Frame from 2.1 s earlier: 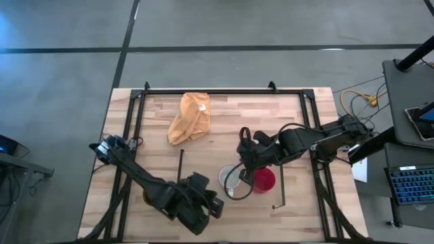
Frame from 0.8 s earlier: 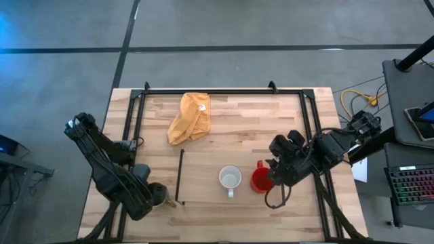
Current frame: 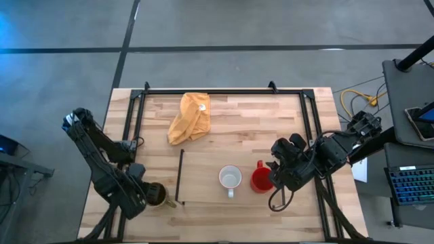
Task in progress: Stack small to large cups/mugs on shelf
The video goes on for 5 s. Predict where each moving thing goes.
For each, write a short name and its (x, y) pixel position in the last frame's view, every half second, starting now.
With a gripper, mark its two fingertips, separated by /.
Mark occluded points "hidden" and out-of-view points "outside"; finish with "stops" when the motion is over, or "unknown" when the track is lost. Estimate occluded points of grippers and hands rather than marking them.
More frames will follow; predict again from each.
olive-brown mug: (157, 195) (157, 195) (156, 197) (155, 198) (154, 206) (164, 216) (187, 204) (196, 185) (192, 184) stops
robot's left gripper: (142, 192)/(147, 193) (143, 192)/(148, 194) (143, 197)/(147, 198) (144, 195)/(145, 195) (145, 200)/(145, 201) (151, 207)/(151, 207) (185, 188)/(185, 188) (193, 170)/(193, 170) (188, 169)/(188, 169) stops

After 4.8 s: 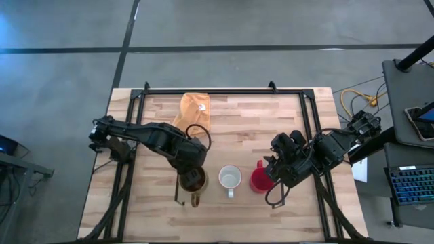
robot's left gripper: (189, 167)/(189, 168) (192, 167)/(193, 169) (192, 165)/(193, 166) (192, 164)/(193, 166) (192, 165)/(193, 166) (193, 162)/(195, 166) (185, 164)/(188, 168) (181, 195)/(174, 203) (171, 216)/(162, 223) (146, 169)/(139, 176) (139, 149)/(134, 155)
robot's right gripper: (264, 156)/(270, 149) (264, 156)/(270, 149) (264, 156)/(270, 149) (265, 156)/(271, 149) (267, 155)/(272, 148) (267, 155)/(273, 148) (272, 166)/(277, 159) (253, 202)/(251, 191) (271, 221)/(261, 207) (280, 179)/(272, 168) (273, 147)/(269, 137)

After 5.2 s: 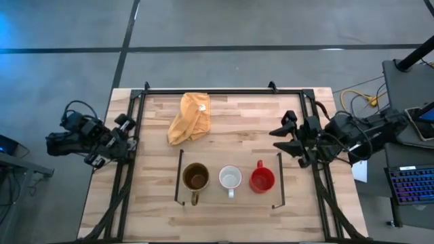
robot's left gripper: (132, 150)/(127, 156) (147, 151)/(144, 157) (157, 151)/(154, 156) (163, 145)/(161, 150) (170, 146)/(168, 151) stops
robot's right gripper: (273, 143)/(269, 134) (278, 140)/(275, 132) (283, 142)/(280, 134) (287, 141)/(284, 134) (278, 143)/(277, 135) (275, 141)/(275, 134) stops

